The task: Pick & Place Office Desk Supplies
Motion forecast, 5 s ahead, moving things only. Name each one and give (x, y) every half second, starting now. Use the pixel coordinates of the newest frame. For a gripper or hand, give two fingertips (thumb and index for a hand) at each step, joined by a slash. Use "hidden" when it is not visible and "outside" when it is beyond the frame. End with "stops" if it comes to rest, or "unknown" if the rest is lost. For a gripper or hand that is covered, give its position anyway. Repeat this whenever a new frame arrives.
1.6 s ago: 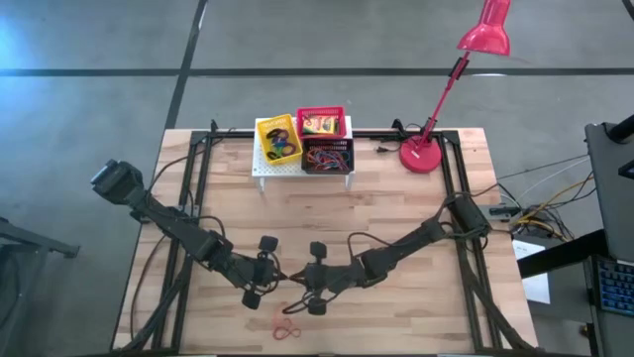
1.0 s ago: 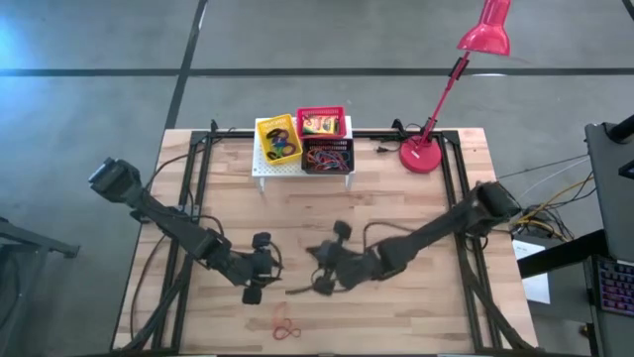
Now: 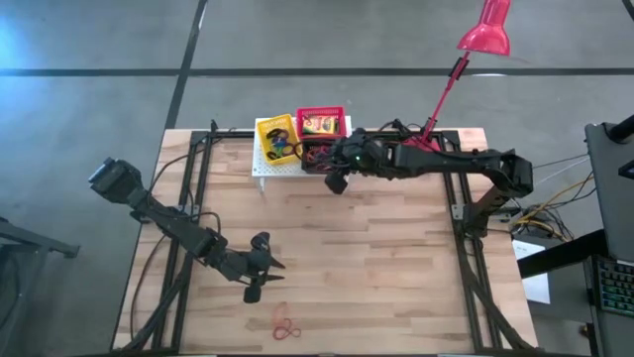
orange rubber band: (279, 314) (279, 314) (279, 314) (279, 314) (279, 314) (279, 314) (292, 286) (296, 273) (294, 273) (302, 263) (312, 237)
robot's left gripper: (285, 268)/(284, 278) (285, 268)/(284, 278) (283, 272)/(282, 281) (281, 299)/(276, 308) (287, 300)/(281, 308) (285, 300)/(284, 303) (295, 275)/(295, 275) (297, 261)/(297, 261) (296, 261)/(296, 261) (289, 253)/(290, 264) (283, 251)/(285, 262)
robot's right gripper: (328, 158)/(328, 157) (329, 157)/(334, 150) (311, 257)/(313, 248) (306, 287)/(307, 280) (305, 286)/(306, 282) (311, 302)/(312, 297) (305, 293)/(307, 286) (294, 280)/(300, 267) (294, 277)/(296, 272) (313, 286)/(313, 286) (312, 217)/(312, 217)

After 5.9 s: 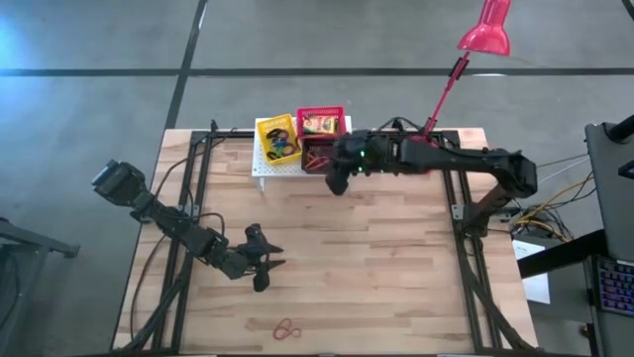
twisted red rubber band: (286, 330) (286, 330) (286, 330) (288, 328) (292, 325) (296, 304) (307, 212) (315, 157) (317, 158) stops
robot's left gripper: (283, 251)/(285, 262) (283, 252)/(285, 262) (285, 259)/(286, 269) (284, 271)/(284, 280) (284, 271)/(284, 280) (282, 269)/(282, 278) (279, 256)/(281, 265) (279, 251)/(281, 260) stops
robot's right gripper: (323, 168)/(328, 162) (325, 252)/(327, 244) (307, 319)/(306, 312) (299, 344)/(291, 330) (291, 335)/(288, 328) (294, 312)/(294, 311) (304, 206)/(304, 206) (327, 157)/(327, 157) (338, 160)/(342, 152) (372, 211)/(373, 202) (394, 230)/(392, 226)

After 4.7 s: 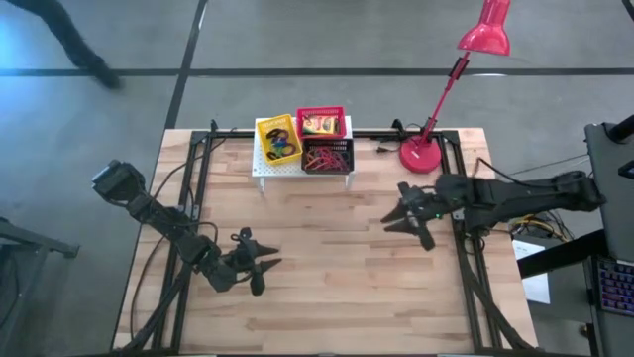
human hand: outside outside (266, 5)/(266, 11) (436, 36)/(438, 43) (576, 105)/(581, 112) (622, 149)/(632, 153) (625, 82)/(631, 92) outside outside outside outside
robot's left gripper: (279, 251)/(282, 260) (280, 249)/(283, 257) (280, 249)/(283, 257) (281, 246)/(284, 254) (265, 222)/(265, 222) (254, 203)/(254, 204) (255, 206)/(255, 207) (250, 194)/(250, 194) (251, 200)/(251, 200) stops
robot's right gripper: (383, 229)/(380, 222) (397, 229)/(396, 228) (402, 225)/(402, 225) (399, 218)/(399, 218) stops

